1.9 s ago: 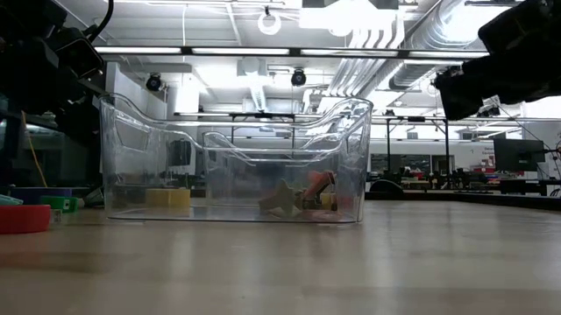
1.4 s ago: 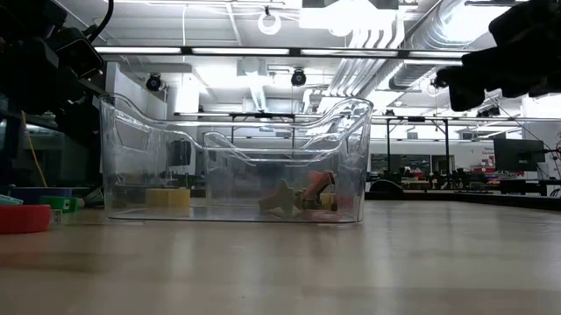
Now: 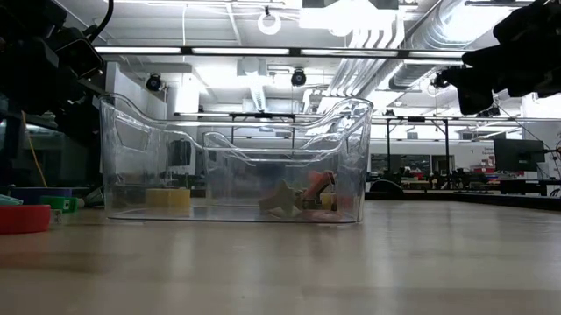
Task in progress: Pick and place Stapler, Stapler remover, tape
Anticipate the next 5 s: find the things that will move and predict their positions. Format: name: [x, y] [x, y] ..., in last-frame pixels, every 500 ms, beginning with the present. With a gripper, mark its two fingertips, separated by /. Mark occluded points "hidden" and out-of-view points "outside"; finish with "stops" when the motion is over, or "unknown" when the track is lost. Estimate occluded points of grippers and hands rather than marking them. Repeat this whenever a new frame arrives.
robot's left gripper: [108, 132]/[83, 108] [108, 132]/[83, 108] [112, 120]/[89, 91] [91, 125]/[75, 91] [67, 118]/[58, 88] [20, 138]/[3, 111] [48, 157]/[44, 135] [62, 169]/[60, 158] [21, 198]/[2, 199] [28, 221]/[9, 228] [38, 225]/[22, 229]

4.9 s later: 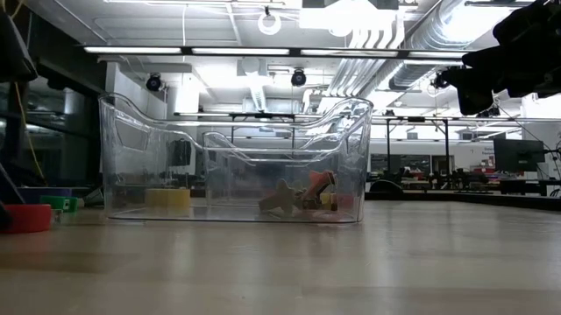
red tape roll: [14, 219] [7, 218] [0, 217] [49, 119] [99, 21] [163, 21] [203, 54] [223, 82] [250, 105] [272, 136] [271, 175]
robot's left gripper: [36, 224]/[21, 229] [29, 229]/[24, 230] outside outside outside [178, 29]/[177, 25] [215, 59]/[215, 56] [224, 85]/[224, 83] [253, 105]/[254, 104] [279, 133]/[280, 131] [271, 157]/[278, 153]

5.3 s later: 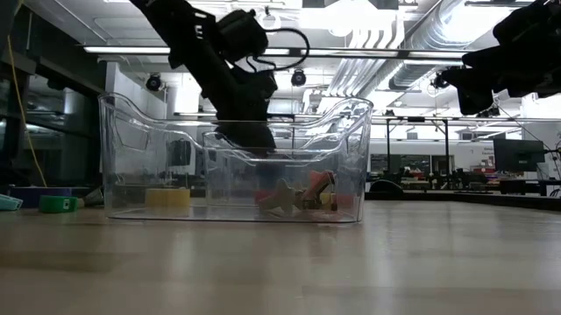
blue tape roll: [41, 197] [41, 197] [41, 197] [41, 197] [41, 197] [41, 197] [82, 171] [151, 128] [215, 127] [265, 138] [263, 151]
robot's left gripper: [268, 156]/[275, 151] [202, 124]/[208, 120] [116, 129]/[124, 127] [71, 160]/[82, 160] [46, 182]/[58, 184] [32, 200]/[45, 202] [55, 197]/[56, 197] [141, 128]/[142, 128] [218, 114]/[219, 114] [260, 134]/[261, 134] [255, 145]/[255, 145]

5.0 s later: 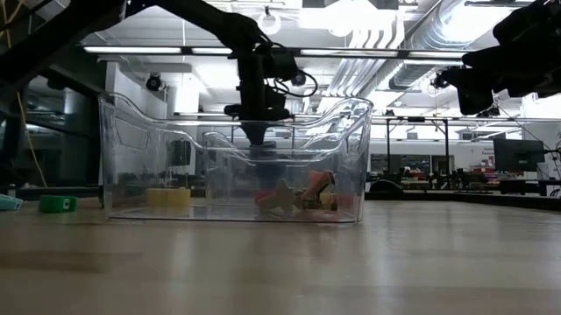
blue tape roll: [263, 151] [252, 167] [251, 171] [254, 172] [261, 175] [268, 177] stops
robot's left gripper: [255, 145]/[255, 145] [240, 159]/[241, 159] [235, 167]/[238, 167] [235, 167]/[239, 168] [237, 168]/[240, 168] [231, 167]/[239, 169] [229, 138]/[236, 139] [188, 130]/[195, 130] [157, 167]/[165, 167] [156, 184]/[164, 183] [156, 195]/[163, 193]

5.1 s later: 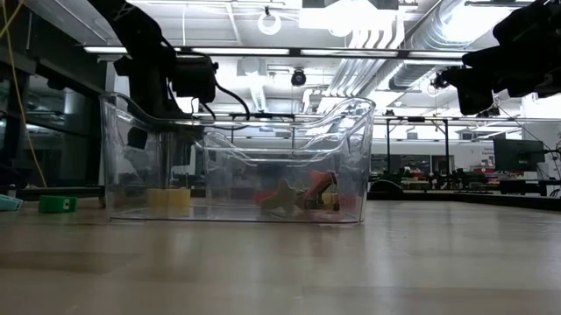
clear plastic bin: [237, 166] [241, 166] [242, 166] [243, 166] [244, 166] [247, 165] stops
beige staple remover: [282, 199] [286, 199] [287, 199] [288, 199] [289, 199] [293, 199] [296, 199] stops
pink staple remover: [320, 194] [323, 194] [324, 194] [325, 194] [327, 194] [332, 195] [337, 195] stops
robot's left gripper: [157, 196]/[164, 193] [161, 197]/[166, 195] [161, 181]/[166, 180] [144, 187]/[149, 189] [150, 186]/[156, 188] [157, 187]/[163, 188] [162, 182]/[169, 183] [172, 171]/[172, 173] [178, 181]/[169, 183] [182, 183]/[171, 185] [186, 192]/[177, 194]

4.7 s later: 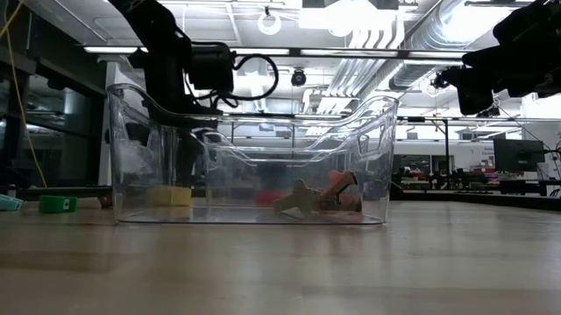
yellow tape roll: [168, 195] [162, 190] [156, 184] [165, 159] [189, 129] [225, 128] [239, 145] [240, 164] [241, 175] [241, 178] [241, 181]
robot's left gripper: [184, 191]/[173, 193] [183, 197]/[178, 198] [170, 185]/[169, 186] [173, 163]/[173, 163] [195, 125]/[195, 125] [221, 122]/[221, 122] [242, 139]/[242, 139] [237, 161]/[237, 161] [239, 169]/[239, 169] [240, 168]/[241, 170] [237, 142]/[237, 144]

